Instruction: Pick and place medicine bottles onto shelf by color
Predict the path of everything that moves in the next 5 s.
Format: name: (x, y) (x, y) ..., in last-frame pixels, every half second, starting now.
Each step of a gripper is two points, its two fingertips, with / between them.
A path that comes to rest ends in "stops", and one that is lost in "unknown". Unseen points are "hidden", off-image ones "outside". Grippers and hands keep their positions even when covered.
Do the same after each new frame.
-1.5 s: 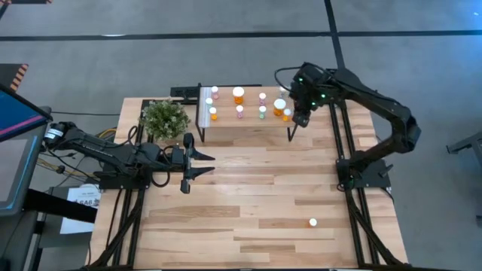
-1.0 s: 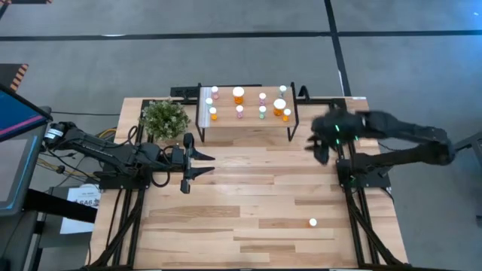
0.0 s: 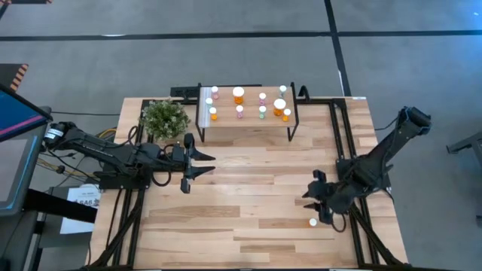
small orange medicine bottle: (312, 223) (312, 223) (312, 223) (312, 223) (312, 223) (312, 223) (312, 223) (312, 223) (308, 219) (290, 184) (269, 141)
robot's right gripper: (304, 206)/(303, 196) (314, 218)/(312, 209) (316, 224)/(315, 214) (315, 225)/(315, 216) (315, 226)/(315, 216) (314, 226)/(313, 215) (311, 227)/(311, 214) (310, 226)/(310, 216) (304, 222)/(305, 215) (283, 193)/(283, 187) (260, 137)/(261, 130)

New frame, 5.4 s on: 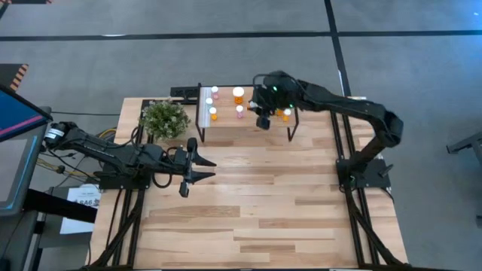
robot's left gripper: (217, 167)/(216, 174) (217, 167)/(216, 175) (217, 167)/(216, 175) (217, 167)/(216, 175) (217, 166)/(216, 173) (211, 154)/(211, 161) (204, 138)/(204, 145) (179, 124)/(180, 130) (179, 128)/(179, 134) stops
robot's right gripper: (249, 110)/(250, 104) (247, 106)/(248, 100) (250, 111)/(251, 103) (249, 109)/(251, 100) (250, 106)/(253, 96) (261, 128)/(260, 117) (280, 148)/(279, 137) (291, 150)/(289, 138) (297, 158)/(296, 148) (313, 156)/(311, 145) (314, 160)/(312, 149)

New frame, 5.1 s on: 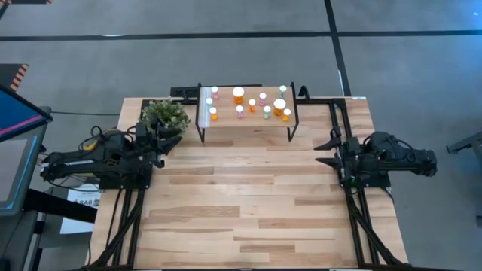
robot's left gripper: (182, 131)/(183, 137) (183, 140)/(183, 145) (182, 144)/(182, 150) (188, 156)/(188, 156) (188, 161)/(188, 161) (189, 151)/(189, 151) stops
robot's right gripper: (315, 160)/(313, 149) (307, 163)/(305, 154) (305, 163)/(304, 154) (301, 160)/(301, 157) (300, 155)/(300, 155) stops

